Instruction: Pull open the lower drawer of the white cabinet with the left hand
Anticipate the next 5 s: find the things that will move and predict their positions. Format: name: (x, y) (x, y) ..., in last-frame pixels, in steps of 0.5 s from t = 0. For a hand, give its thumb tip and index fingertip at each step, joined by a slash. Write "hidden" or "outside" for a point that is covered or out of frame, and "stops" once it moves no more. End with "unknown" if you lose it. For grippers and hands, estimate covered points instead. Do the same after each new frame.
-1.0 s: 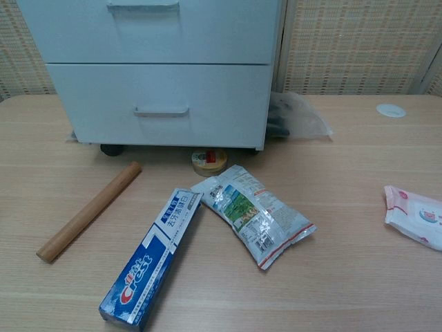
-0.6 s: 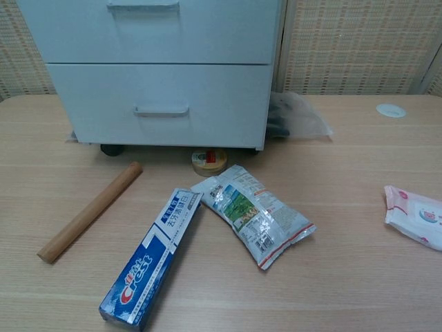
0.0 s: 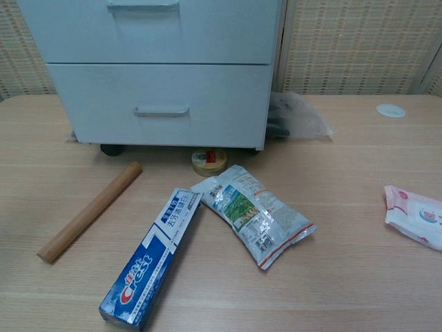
white cabinet drawer: (152, 24) (152, 24) (152, 24) (152, 24) (152, 24) (150, 26) (148, 28) (146, 31) (144, 33) (141, 36) (140, 37)
left robot hand: outside (17, 27)/(31, 0) (77, 8)/(110, 0) (101, 10)/(140, 0) (112, 15)/(150, 5) (108, 20)/(144, 9) (100, 23)/(137, 12) (89, 25)/(130, 14) (79, 27)/(123, 16) (69, 28)/(118, 19) (63, 26)/(116, 21)

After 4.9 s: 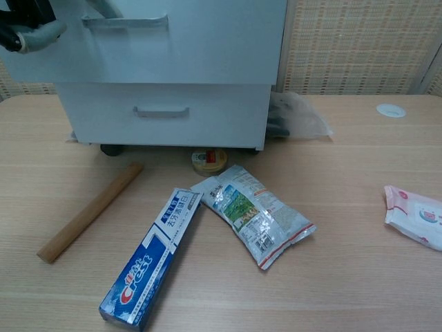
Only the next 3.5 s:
white cabinet drawer: (140, 37) (138, 40) (135, 43) (133, 46) (130, 49) stops
left robot hand: (65, 25)/(117, 20) (54, 30)/(110, 24) (41, 34)/(102, 27) (28, 35)/(95, 29) (18, 39)/(89, 32) (10, 27)/(83, 21) (2, 5)/(41, 4) outside

